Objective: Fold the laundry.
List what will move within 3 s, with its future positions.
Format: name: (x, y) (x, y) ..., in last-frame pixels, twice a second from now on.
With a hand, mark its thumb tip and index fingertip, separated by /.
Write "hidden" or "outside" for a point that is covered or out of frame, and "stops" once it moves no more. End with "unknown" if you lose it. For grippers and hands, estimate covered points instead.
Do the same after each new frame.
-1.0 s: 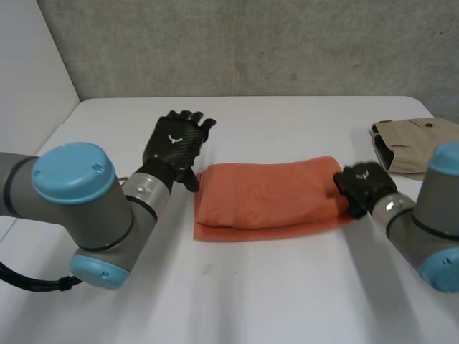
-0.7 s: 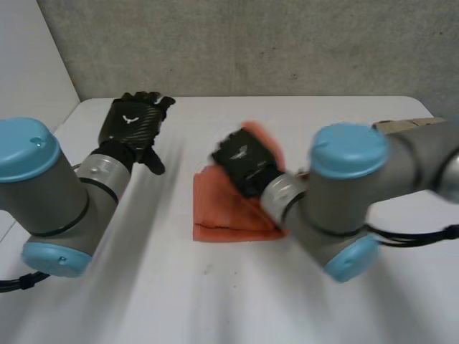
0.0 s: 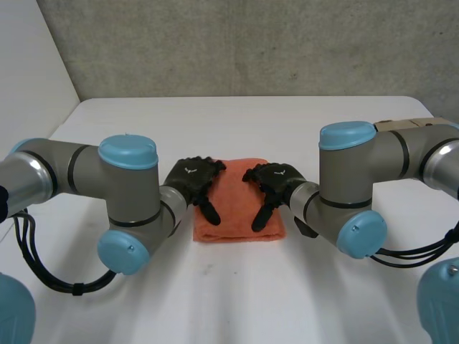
orange towel: (237, 200) (237, 200) (237, 200) (234, 193) (281, 162) (378, 123) (429, 116)
left robot hand: (217, 222)/(224, 167) (219, 176)/(251, 105) (222, 193)/(265, 120) (222, 192)/(265, 119) (222, 192)/(265, 118) (222, 194)/(264, 120) (223, 196)/(265, 123)
right robot hand: (256, 228)/(244, 179) (277, 207)/(257, 144) (250, 245)/(229, 193) (243, 219)/(227, 180) (296, 172)/(281, 140) (399, 123)/(386, 94) (453, 118)/(443, 89)

